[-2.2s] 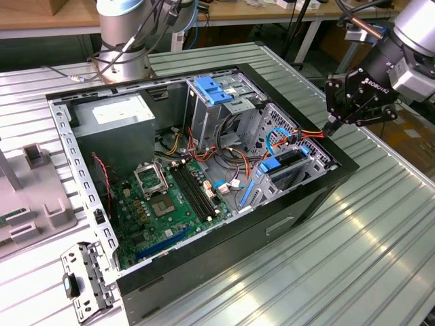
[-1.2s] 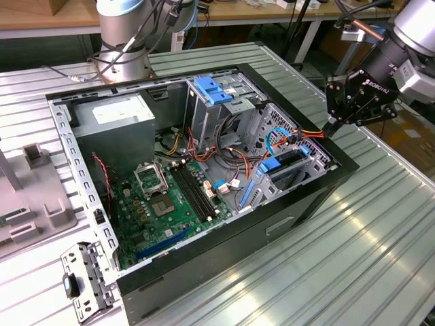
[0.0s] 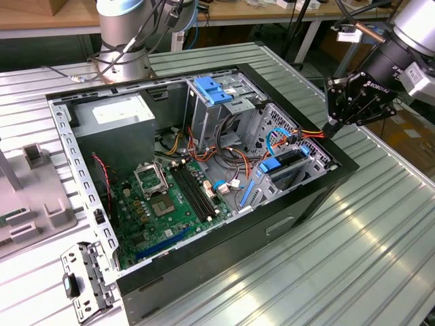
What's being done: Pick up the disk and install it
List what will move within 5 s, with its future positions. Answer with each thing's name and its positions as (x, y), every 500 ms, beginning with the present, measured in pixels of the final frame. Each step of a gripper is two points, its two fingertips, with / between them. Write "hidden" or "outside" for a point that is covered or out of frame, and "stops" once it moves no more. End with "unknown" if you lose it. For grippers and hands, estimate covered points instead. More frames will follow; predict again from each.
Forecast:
gripper: (328, 132)/(328, 132) (328, 132)/(328, 132) (325, 131)/(331, 133) (320, 130)/(336, 134) (320, 130)/(336, 134) (321, 130)/(337, 134) (322, 130)/(337, 135) stops

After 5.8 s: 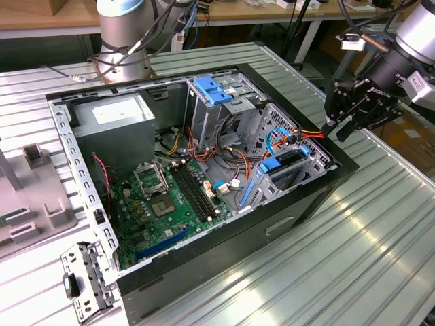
black power cable connector: (326, 135) (326, 135) (326, 135) (326, 135) (326, 135) (327, 136) (327, 135) (328, 133) (329, 128) (331, 125) (332, 124)
gripper: (325, 132)/(340, 136) (324, 130)/(338, 135) (322, 131)/(337, 136) (322, 131)/(337, 136) (325, 133)/(333, 135) (328, 133)/(331, 134) (328, 133)/(331, 134) (329, 130)/(332, 131) (330, 127)/(333, 128) (332, 122)/(335, 123) (332, 121)/(335, 122)

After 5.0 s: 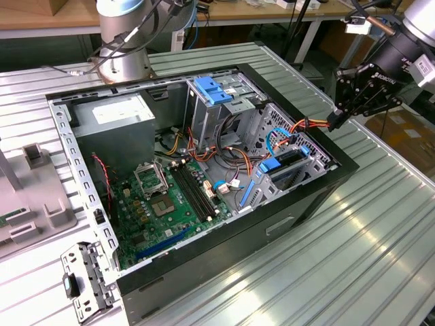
black power cable connector: (332, 124) (330, 124) (328, 125) (324, 127) (321, 129) (318, 131) (316, 133) (313, 134) (311, 136) (309, 138) (308, 139)
gripper: (332, 121)/(335, 122) (332, 122)/(335, 123) (329, 123)/(332, 124) (325, 125)/(328, 126) (320, 128)/(323, 129) (318, 129)/(321, 130) (315, 131)/(319, 132) (313, 133)/(317, 134) (311, 134)/(315, 135) (310, 136)/(313, 137) (308, 137)/(312, 138)

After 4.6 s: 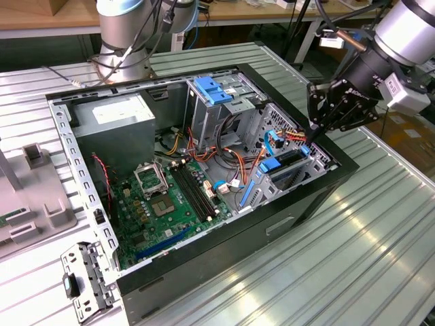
black power cable connector: (309, 138) (308, 139) (307, 139) (307, 140) (305, 141) (304, 143) (302, 144) stops
gripper: (309, 136)/(313, 137) (308, 137)/(312, 138) (308, 137)/(311, 138) (307, 138)/(311, 139) (306, 139)/(309, 140) (303, 142)/(306, 143) stops

